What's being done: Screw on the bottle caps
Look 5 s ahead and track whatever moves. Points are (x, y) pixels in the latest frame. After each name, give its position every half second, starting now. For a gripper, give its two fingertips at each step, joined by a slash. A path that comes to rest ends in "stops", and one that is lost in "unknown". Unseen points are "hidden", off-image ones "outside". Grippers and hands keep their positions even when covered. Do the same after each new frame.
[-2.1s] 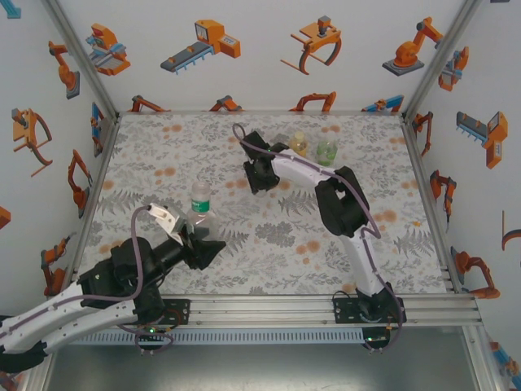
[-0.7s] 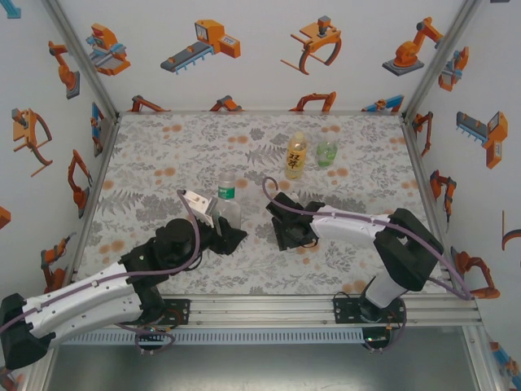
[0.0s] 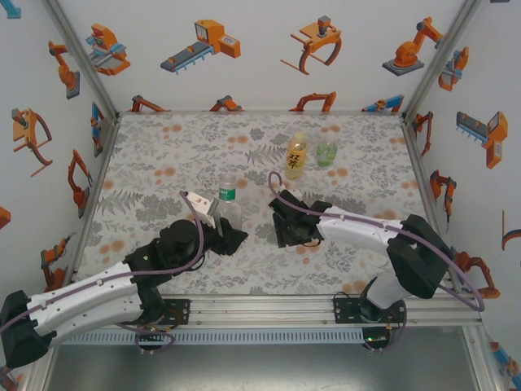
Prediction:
robot's left gripper: (231, 216)/(244, 221) (231, 217)/(243, 222) (231, 217)/(243, 222) (231, 217)/(243, 222) (230, 217)/(243, 222) (230, 217)/(243, 222) (230, 218)/(242, 222) (230, 217)/(242, 222) (228, 217)/(240, 221) (225, 218)/(237, 223) (217, 221)/(229, 225)
robot's right gripper: (280, 231)/(293, 229) (280, 233)/(294, 231) (282, 232)/(295, 230) (282, 232)/(295, 230) (282, 232)/(295, 231) (284, 232)/(298, 230) (284, 234)/(298, 232) (285, 235)/(290, 234) (276, 221)/(284, 223) (289, 225)/(301, 227) (278, 220)/(292, 220)

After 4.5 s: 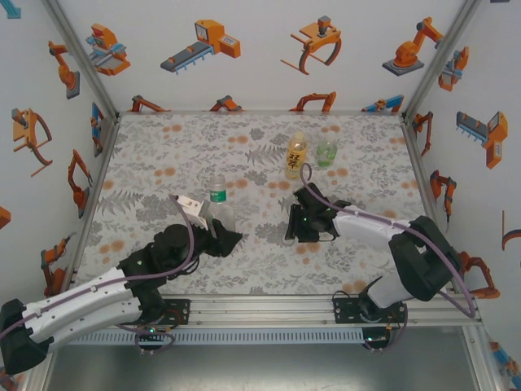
clear bottle with green label: (221, 212) (219, 214) (218, 217) (218, 218) (220, 218) (225, 218) (232, 229) (239, 243) (243, 249) stops
white bottle cap: (289, 239) (287, 241) (285, 243) (284, 244) (283, 245) (282, 240) (283, 224) (281, 234) (281, 242) (282, 244) (282, 246)
robot's left gripper: (225, 218)/(237, 223) (217, 221)/(229, 225) (219, 224)/(232, 228) (221, 226)/(234, 229) (222, 226)/(235, 229) (227, 225)/(239, 231) (233, 230)/(240, 246) (237, 242)/(239, 261) (242, 245)/(243, 264) stops
robot's right gripper: (289, 225)/(301, 227) (278, 220)/(291, 220) (276, 229)/(289, 227) (275, 231)/(288, 229) (276, 232)/(288, 230) (277, 226)/(288, 224) (278, 209)/(289, 204) (277, 226)/(281, 213) (273, 242)/(273, 227) (273, 245)/(274, 230) (272, 248)/(272, 232)

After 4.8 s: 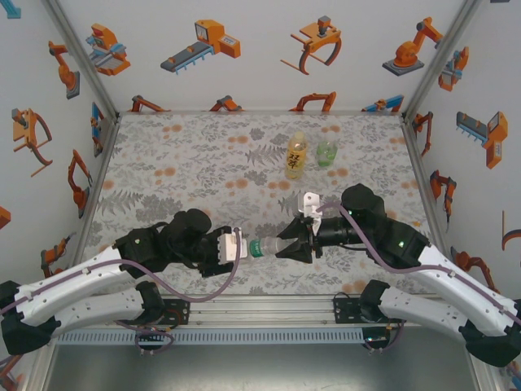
clear bottle with green label: (243, 250) (244, 252) (246, 254) (248, 254) (251, 252) (253, 250) (254, 250) (255, 250) (255, 250) (254, 248) (254, 244)
white bottle cap: (282, 245) (282, 247) (282, 248) hidden hidden hidden hidden (292, 245) (292, 246) hidden hidden
robot's left gripper: (241, 246)/(242, 265) (241, 248)/(241, 266) (243, 250)/(243, 269) (247, 256)/(246, 274) (244, 249)/(244, 268) (250, 246)/(250, 264) (256, 245)/(256, 265) (257, 247)/(257, 267) (257, 248)/(257, 267) (257, 246)/(256, 265) (254, 242)/(255, 261)
robot's right gripper: (273, 246)/(274, 231) (270, 250)/(270, 235) (271, 246)/(272, 232) (272, 253)/(273, 238) (272, 230)/(279, 231) (283, 224)/(291, 232) (291, 219)/(304, 213) (283, 251)/(284, 225) (282, 254)/(281, 234) (280, 240)/(284, 227) (285, 224)/(292, 230)

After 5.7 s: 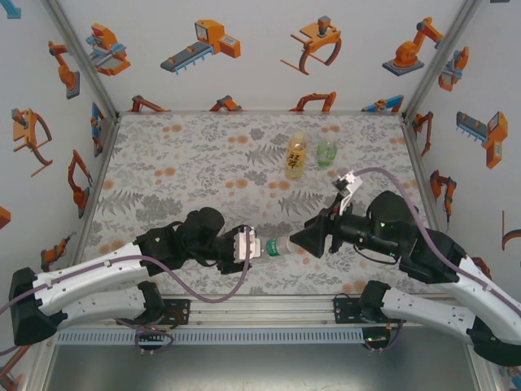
clear bottle with green label: (258, 248) (258, 249) (258, 249) (259, 246) (263, 243) (275, 235) (276, 201) (266, 173) (263, 166) stops
white bottle cap: (295, 242) (295, 243) (294, 243) (293, 239) hidden hidden hidden hidden hidden (263, 143) (263, 143)
robot's left gripper: (261, 246)/(260, 265) (261, 247)/(261, 266) (262, 246)/(261, 265) (261, 243)/(261, 262) (259, 238)/(261, 260) (253, 228)/(259, 258) (235, 228)/(252, 253) (229, 229)/(248, 248) (232, 232)/(250, 251) (231, 232)/(249, 250) (217, 222)/(242, 238)
robot's right gripper: (293, 220)/(305, 210) (285, 249)/(288, 226) (282, 247)/(285, 231) (285, 225)/(292, 221) (292, 216)/(300, 219) (298, 202)/(311, 204) (281, 166)/(294, 165) (261, 137)/(273, 135) (257, 135)/(268, 131) (254, 134)/(269, 129) (259, 132)/(288, 122)

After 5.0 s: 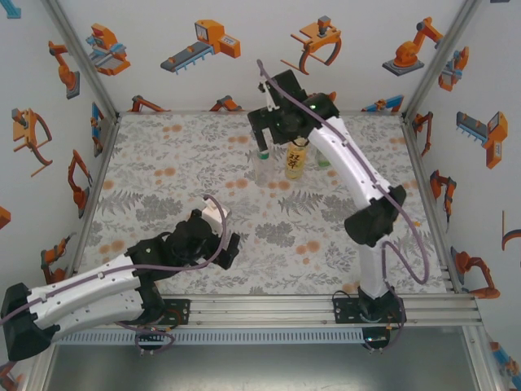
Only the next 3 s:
robot's left gripper: (218, 222)/(242, 238) (189, 201)/(218, 212) (148, 205)/(179, 206) (157, 193)/(185, 196) (155, 189)/(181, 190) (150, 181)/(177, 180) (150, 182)/(177, 180)
robot's right gripper: (258, 132)/(288, 122) (313, 161)/(345, 153) (346, 199)/(376, 197) (351, 190)/(380, 191) (354, 186)/(381, 189) (354, 179)/(381, 182) (352, 180)/(379, 183)

